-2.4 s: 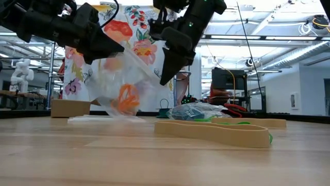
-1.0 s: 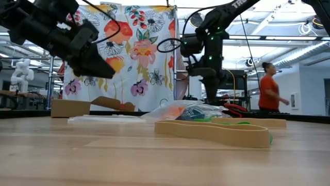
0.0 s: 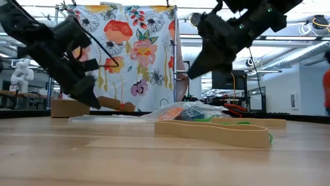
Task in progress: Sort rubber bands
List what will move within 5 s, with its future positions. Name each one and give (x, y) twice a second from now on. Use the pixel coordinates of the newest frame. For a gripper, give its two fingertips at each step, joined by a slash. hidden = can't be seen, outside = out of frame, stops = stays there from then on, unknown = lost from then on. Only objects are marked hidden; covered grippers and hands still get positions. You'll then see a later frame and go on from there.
brown cardboard box: (87, 107) (88, 106) (90, 106) (89, 107) (90, 107) (94, 100) (96, 98) stops
clear zip bag: (107, 118) (107, 118) (107, 118) (107, 118) (107, 117) (110, 116) (115, 113) (131, 96) (135, 90) (138, 89) (143, 96)
robot's left gripper: (97, 105)/(101, 107) (102, 114)/(103, 114) (107, 103)/(107, 103) (105, 107)/(107, 107) (99, 120)/(101, 122) (103, 119)/(103, 119) (112, 109)/(112, 109) (126, 81)/(126, 81) (129, 72)/(129, 72) (131, 69)/(131, 69) (133, 67)/(135, 68)
robot's right gripper: (187, 74)/(189, 77) (186, 71)/(188, 74) (210, 94)/(213, 95) (207, 91)/(210, 92) (207, 91)/(210, 92) (207, 91)/(210, 92) (196, 76)/(199, 78) (176, 63)/(179, 65) (171, 68)/(173, 70) (172, 69)/(172, 70) (174, 74)/(174, 74)

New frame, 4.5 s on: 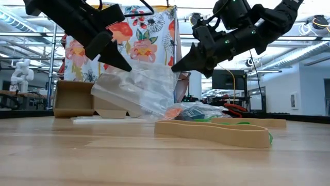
clear zip bag: (138, 89) (143, 96) (141, 93) (142, 94) (143, 95) (143, 95) (155, 97) (170, 98) (175, 99) (175, 96) (173, 91)
robot's left gripper: (131, 69)/(131, 69) (133, 67)/(135, 68) (146, 67)/(146, 67) (163, 70)/(163, 69) (164, 69)/(164, 69) (164, 69)/(164, 69) (161, 73)/(161, 73) (160, 74)/(160, 74) (157, 74)/(157, 74) (159, 71)/(159, 70) (165, 65)/(166, 62)
robot's right gripper: (172, 69)/(172, 70) (174, 74)/(174, 74) (172, 68)/(172, 68) (172, 70)/(172, 70) (173, 72)/(173, 72) (173, 72)/(173, 72) (184, 79)/(184, 79) (201, 80)/(201, 80) (207, 83)/(207, 83) (206, 82)/(206, 82) (195, 68)/(195, 68)

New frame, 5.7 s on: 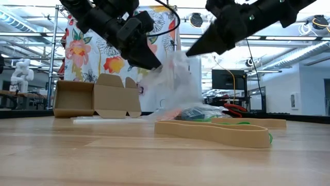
clear zip bag: (172, 84) (167, 87) (163, 90) (158, 93) (151, 91) (150, 90) (152, 90) stops
robot's left gripper: (160, 71)/(161, 68) (162, 69)/(162, 67) (157, 74)/(157, 74) (149, 81)/(149, 81) (149, 70)/(149, 70) (149, 67)/(149, 67) (148, 69)/(148, 68) (139, 76)/(139, 76) (136, 77)/(136, 77) (138, 76)/(138, 76) (139, 76)/(139, 76)
robot's right gripper: (186, 55)/(186, 55) (184, 51)/(184, 51) (185, 57)/(185, 57) (171, 50)/(171, 51) (154, 62)/(154, 61) (154, 67)/(152, 69) (151, 62)/(151, 62) (195, 57)/(195, 57) (225, 89)/(226, 89) (216, 113)/(221, 112) (207, 122)/(208, 122)

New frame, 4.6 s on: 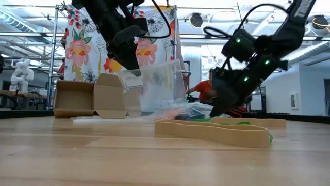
clear zip bag: (153, 89) (153, 89) (155, 88) (157, 87) (158, 85) (156, 85) (153, 89) (157, 91) (159, 91) (161, 90) (163, 88)
green rubber band: (206, 119) (199, 108) (182, 59) (157, 53) (160, 64) (166, 72) (168, 84) (169, 85) (171, 86) (173, 88) (174, 87)
green rubber band: (234, 124) (234, 124) (234, 124) (234, 124) (234, 124) (234, 124) (234, 124) (234, 124) (232, 124) (231, 123) (195, 89)
robot's left gripper: (139, 76)/(139, 75) (139, 76)/(139, 76) (142, 74)/(142, 74) (144, 74)/(144, 74) (148, 72)/(148, 72) (158, 64)/(158, 64) (153, 68)/(153, 68) (144, 75)/(144, 75) (145, 73)/(145, 73) (147, 76)/(147, 76) (151, 73)/(151, 73)
robot's right gripper: (210, 116)/(216, 115) (207, 119)/(207, 119) (183, 50)/(183, 50) (156, 49)/(156, 49) (161, 71)/(161, 71) (161, 74)/(161, 74) (164, 74)/(164, 75) (184, 61)/(186, 63) (225, 92)/(224, 95) (228, 133)/(228, 133) (175, 47)/(175, 47)

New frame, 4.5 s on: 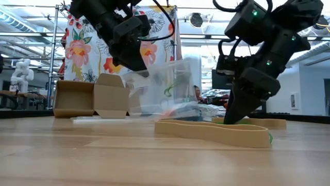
clear zip bag: (161, 90) (163, 88) (166, 86) (170, 86) (165, 88) (159, 89) (157, 85) (158, 87) (166, 87) (163, 89) (163, 89)
green rubber band: (173, 88) (174, 87) (175, 86) (178, 82) (174, 87) (168, 91) (168, 88) (166, 88) (176, 89) (173, 92) (173, 92)
green rubber band: (231, 123) (195, 89) (160, 55) (159, 54) (162, 60) (170, 73) (170, 79) (168, 88) (179, 88) (176, 92) (176, 92)
robot's left gripper: (147, 76)/(147, 76) (151, 73)/(151, 73) (152, 72)/(153, 72) (153, 73)/(153, 73) (153, 73)/(153, 73) (161, 63)/(161, 63) (165, 59)/(165, 59) (162, 63)/(162, 63) (155, 71)/(155, 71) (151, 74)/(151, 74) (151, 75)/(151, 75)
robot's right gripper: (228, 133)/(228, 133) (175, 47)/(175, 47) (161, 62)/(161, 62) (160, 60)/(160, 60) (159, 58)/(159, 58) (168, 70)/(168, 70) (174, 79)/(174, 79) (169, 69)/(171, 71) (221, 69)/(222, 72) (314, 106)/(318, 109) outside

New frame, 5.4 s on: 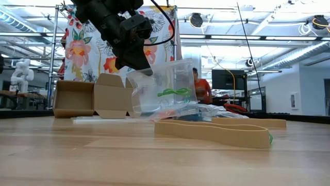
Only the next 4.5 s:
clear zip bag: (163, 89) (163, 88) (162, 89) (162, 89) (162, 89) (163, 88) (163, 87) (165, 87) (172, 85) (161, 88)
green rubber band: (173, 92) (174, 92) (173, 93) (173, 94) (173, 93) (174, 93) (174, 93) (175, 92) (180, 86) (168, 89)
green rubber band: (176, 92) (177, 91) (176, 93) (176, 93) (176, 93) (176, 93) (177, 92) (178, 91) (182, 85) (169, 89)
green rubber band: hidden hidden hidden hidden hidden hidden (255, 55) (189, 27) (167, 44) (171, 65)
robot's left gripper: (151, 75)/(151, 74) (151, 74)/(151, 74) (153, 72)/(153, 72) (148, 76)/(148, 76) (149, 75)/(149, 75) (149, 75)/(149, 75) (152, 74)/(152, 73) (151, 74)/(151, 73) (159, 65)/(159, 65) (161, 63)/(161, 63)
robot's right gripper: outside outside (205, 39)/(205, 39) (294, 86)/(294, 86) outside outside (308, 76)/(308, 76) (179, 16)/(179, 16) (160, 37)/(160, 37) (166, 71)/(166, 71)

